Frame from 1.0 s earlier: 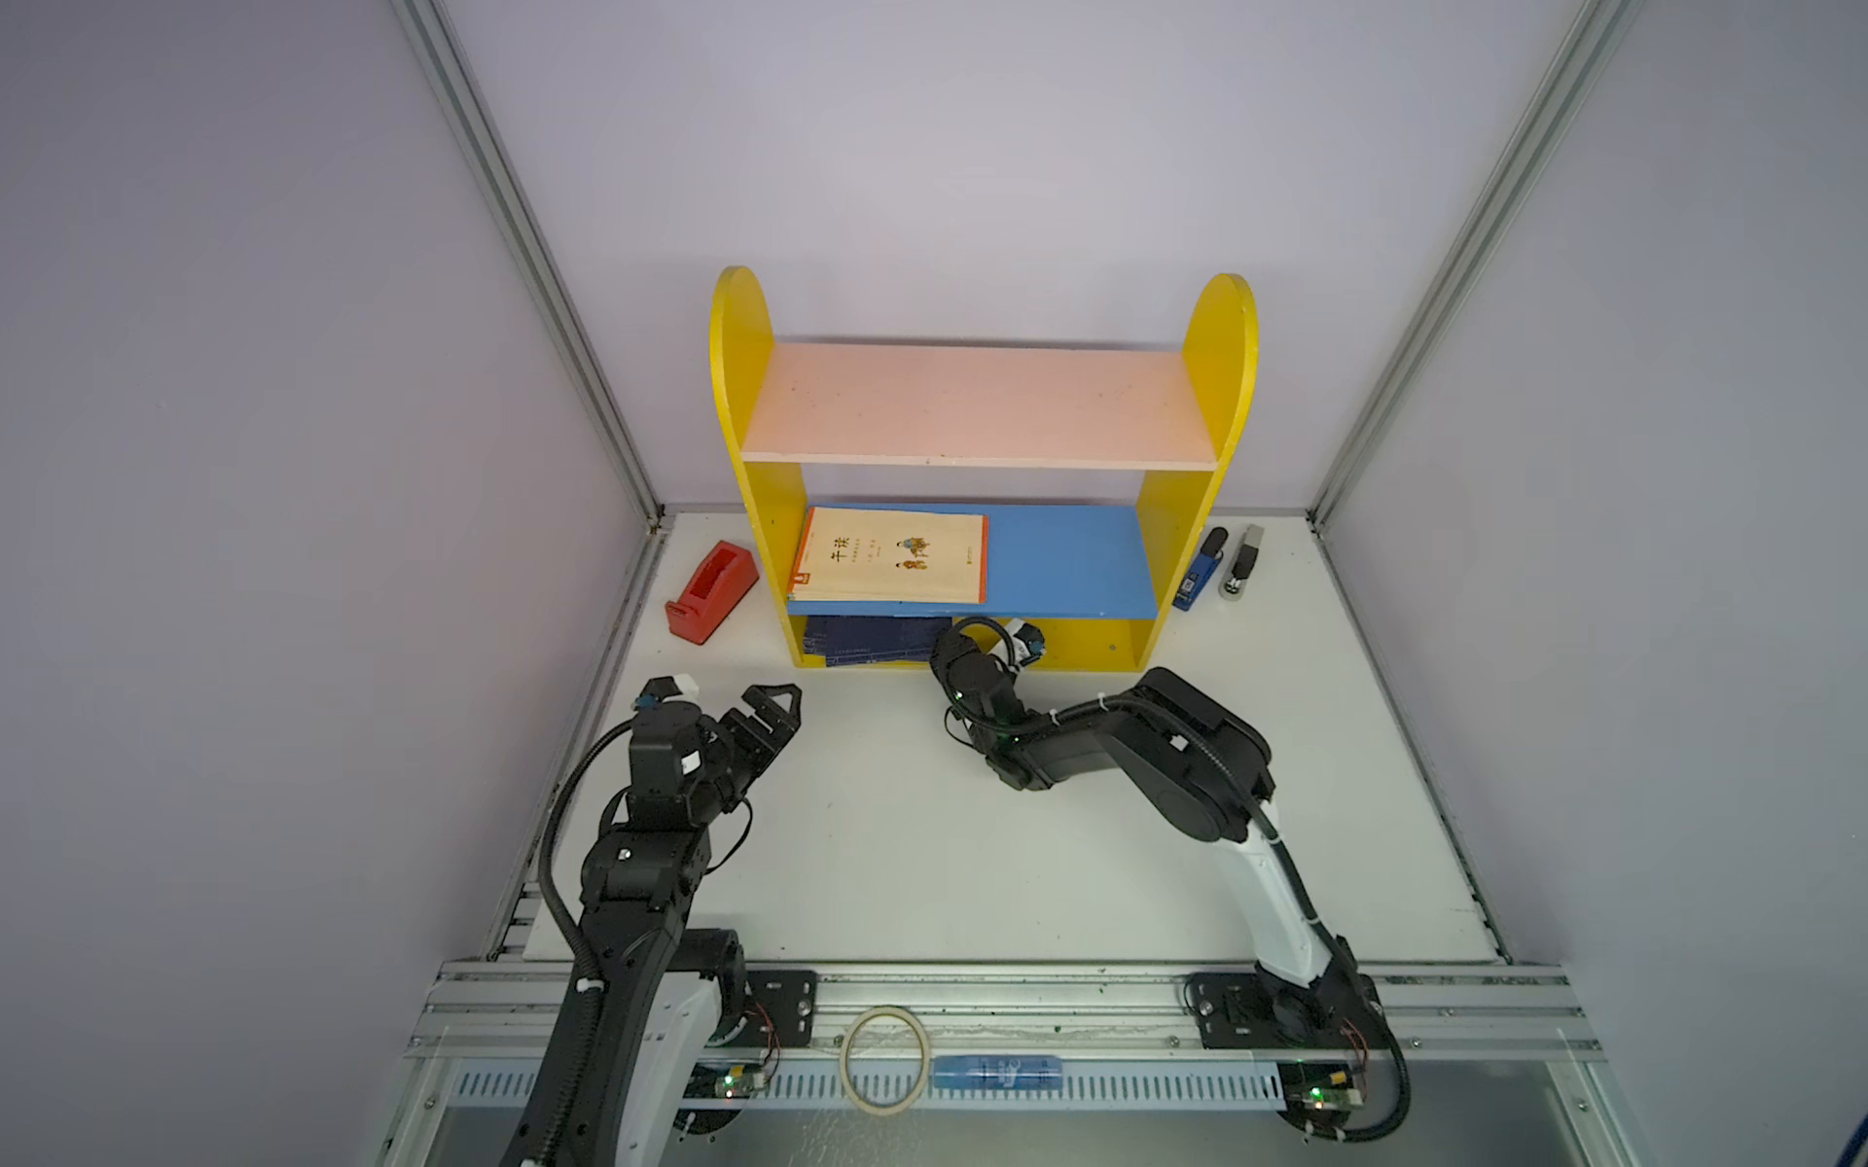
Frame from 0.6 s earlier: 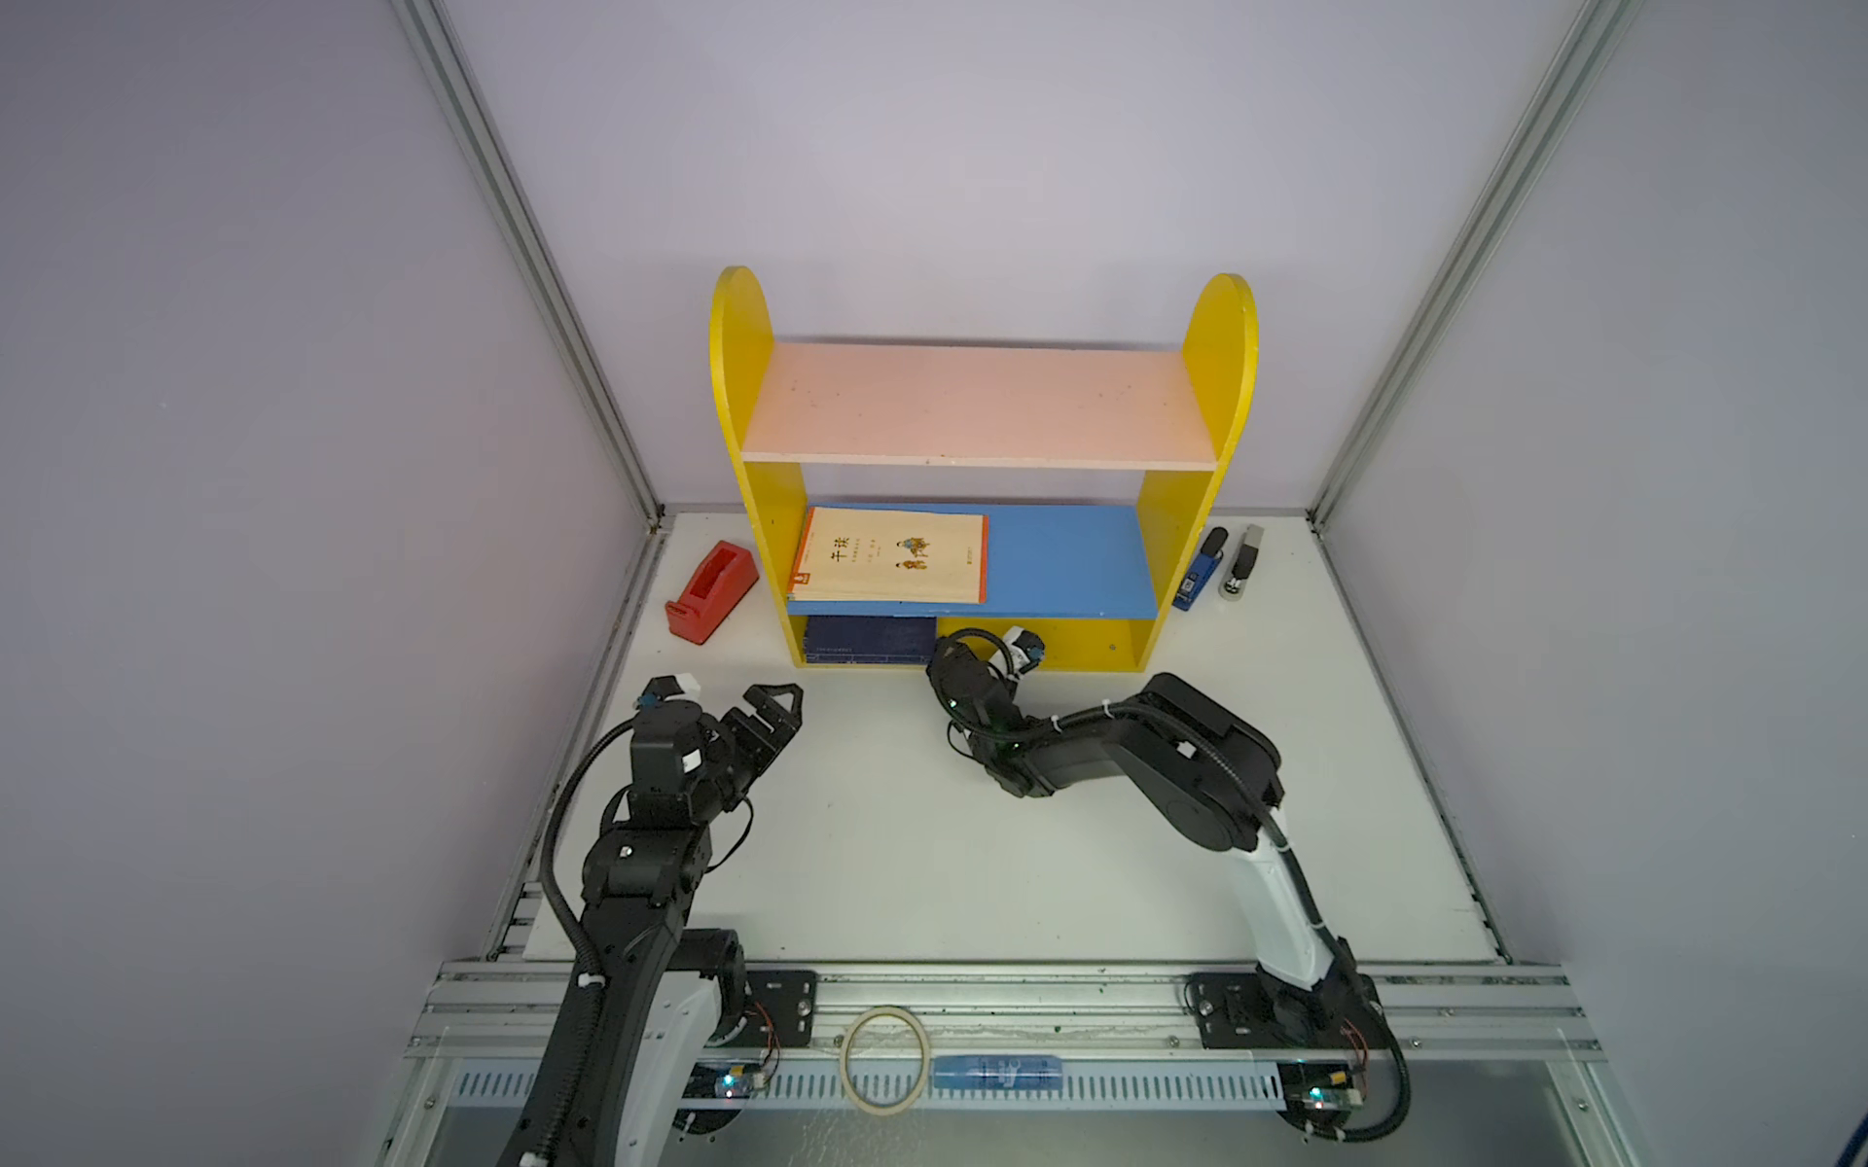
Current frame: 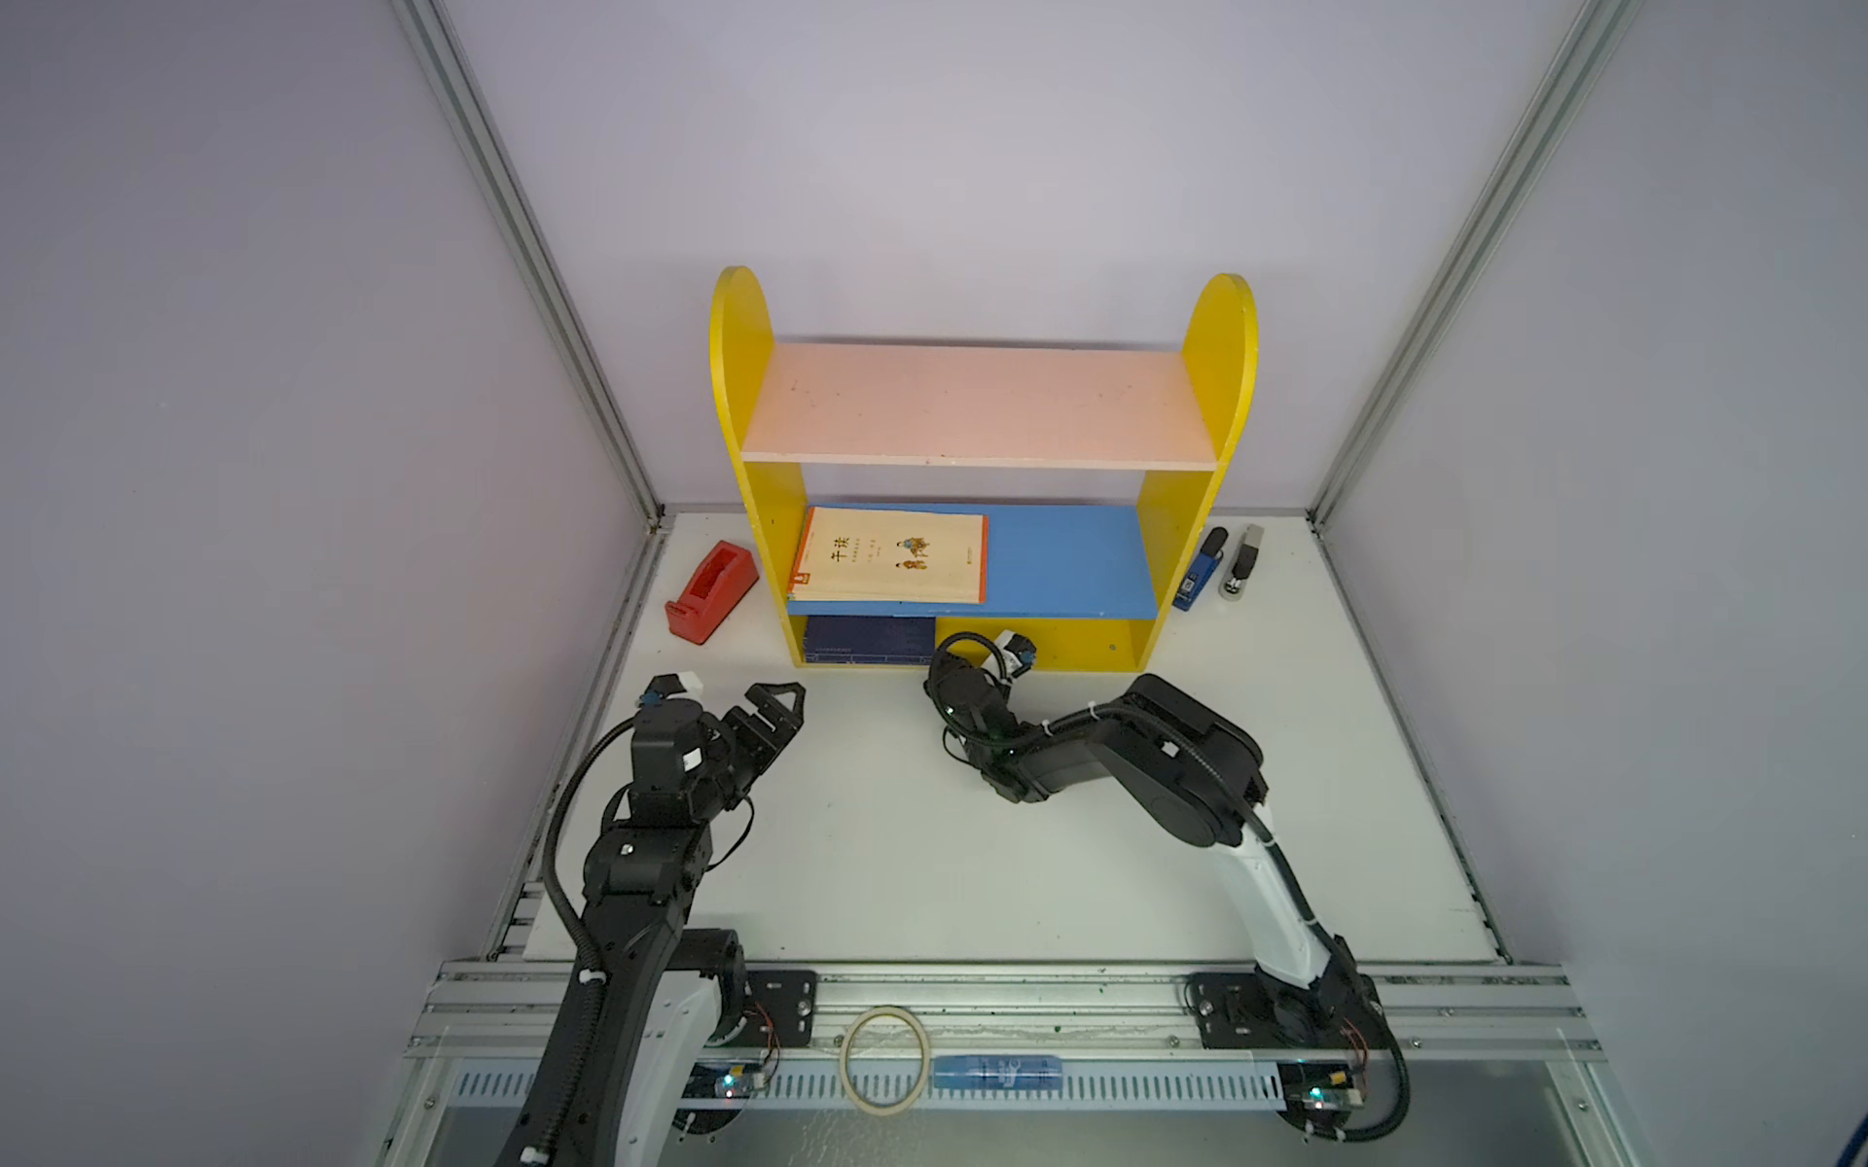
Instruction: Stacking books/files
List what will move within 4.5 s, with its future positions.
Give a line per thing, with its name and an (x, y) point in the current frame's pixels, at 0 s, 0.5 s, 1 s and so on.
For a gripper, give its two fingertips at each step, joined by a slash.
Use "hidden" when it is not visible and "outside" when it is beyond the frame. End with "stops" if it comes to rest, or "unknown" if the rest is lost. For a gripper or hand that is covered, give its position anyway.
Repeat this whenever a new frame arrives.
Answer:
robot's left gripper: (760, 739)/(800, 688) (760, 740)/(800, 688) (761, 740)/(800, 688) (760, 740)/(799, 688) (759, 739)/(798, 688) (744, 739)/(786, 687) (684, 740)/(741, 690) (678, 721)/(742, 687) (683, 681)/(749, 662) (703, 664)/(774, 654)
robot's right gripper: (941, 652)/(945, 656) (932, 641)/(936, 645) (886, 673)/(887, 673) (871, 662)/(871, 662) (864, 646)/(864, 646) (874, 723)/(884, 727) (1025, 677)/(1064, 690) (1275, 648)/(1347, 681) (1243, 653)/(1307, 668) (1207, 640)/(1279, 650)

